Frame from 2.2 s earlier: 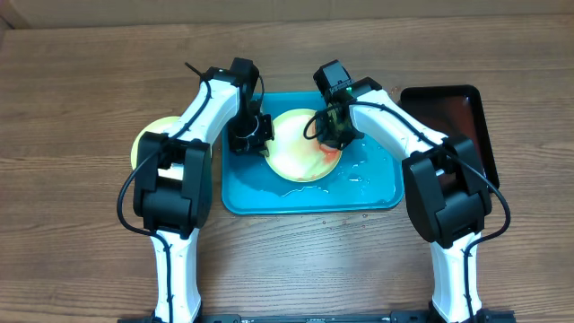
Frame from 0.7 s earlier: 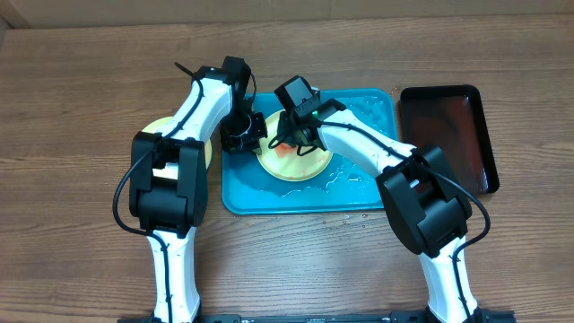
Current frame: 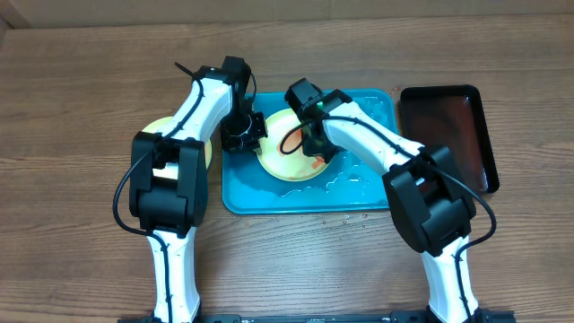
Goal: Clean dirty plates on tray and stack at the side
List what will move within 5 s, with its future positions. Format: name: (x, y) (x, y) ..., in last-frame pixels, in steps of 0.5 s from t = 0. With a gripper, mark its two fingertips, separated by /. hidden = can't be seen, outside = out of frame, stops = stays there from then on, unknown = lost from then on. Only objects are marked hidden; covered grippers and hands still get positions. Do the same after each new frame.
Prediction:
yellow plate: (294, 144) (288, 147) (288, 147) (289, 144) (293, 138) (294, 139) (289, 139) (279, 131) (281, 119) (284, 104) (287, 94)
red and green sponge: (312, 151) (307, 157) (278, 156) (274, 144) (296, 132) (338, 124) (378, 114) (394, 112) (398, 107) stops
left gripper: (262, 146)/(257, 150) (256, 145)/(250, 149) (256, 145)/(250, 149) (257, 145)/(252, 148) (260, 144)/(255, 147) (262, 144)/(256, 147) (257, 140)/(251, 144) (268, 131)/(262, 135) (279, 125)/(273, 127) (277, 114)/(270, 113) (277, 107)/(269, 103)
right gripper: (306, 153)/(319, 151) (300, 158)/(314, 160) (272, 153)/(286, 158) (269, 141)/(281, 147) (291, 131)/(302, 137) (333, 123)/(346, 128) (372, 112)/(385, 118) (388, 110)/(401, 116) (392, 105)/(406, 112) stops

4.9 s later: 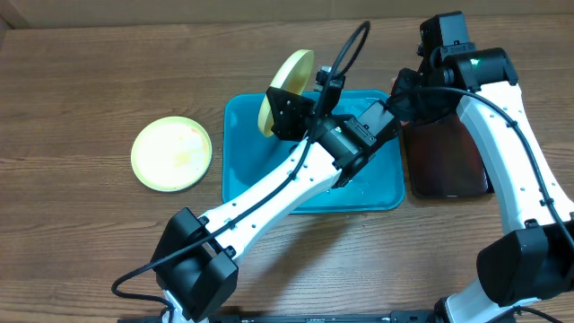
yellow plate: (286, 92) (291, 100) (295, 131) (217, 111) (169, 134) (170, 151) stops
red and green sponge: (399, 106) (399, 106) (397, 105) (398, 108) (398, 108) (398, 109) (398, 109) (453, 102) (452, 141) (445, 144) (443, 144)
left gripper: (276, 106)/(268, 102) (281, 112)/(273, 108) (282, 131)/(275, 134) (180, 112)/(175, 117) (139, 143)/(134, 148) (145, 162)/(140, 167) (152, 159)/(142, 167) (188, 123)/(176, 129) (215, 96)/(215, 119) (214, 87)/(214, 113) (207, 53)/(207, 86)
right gripper: (393, 104)/(406, 110) (393, 104)/(406, 110) (391, 103)/(404, 109) (392, 106)/(405, 112) (392, 106)/(405, 112) (392, 107)/(405, 113) (392, 107)/(405, 113) (446, 101)/(460, 106) (445, 139)/(459, 142) (443, 131)/(460, 133) (473, 96)/(482, 106)

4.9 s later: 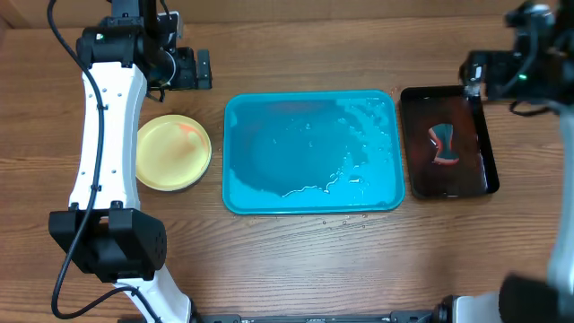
left gripper: (207, 53)/(207, 86) (207, 53)/(207, 86) (207, 53)/(207, 86) (207, 53)/(207, 86) (207, 53)/(207, 86) (207, 53)/(207, 86) (207, 53)/(207, 86) (207, 48)/(208, 83) (207, 42)/(210, 79) (166, 83)/(210, 97) (161, 145)/(218, 160)
right gripper: (469, 90)/(480, 92) (488, 120)/(493, 165) (496, 122)/(499, 183) (478, 112)/(476, 170) (424, 167)/(481, 155) (413, 182)/(466, 170) stops

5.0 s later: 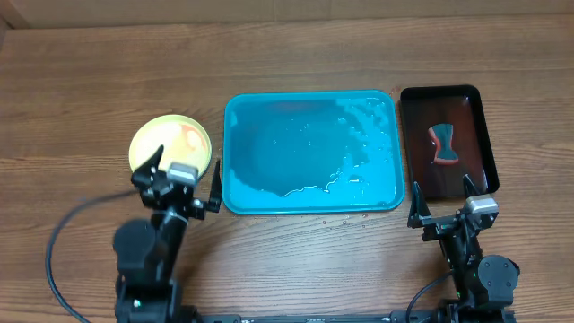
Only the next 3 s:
left gripper: (161, 145)/(218, 160) (164, 170)/(218, 184) (165, 181)/(217, 194) stops

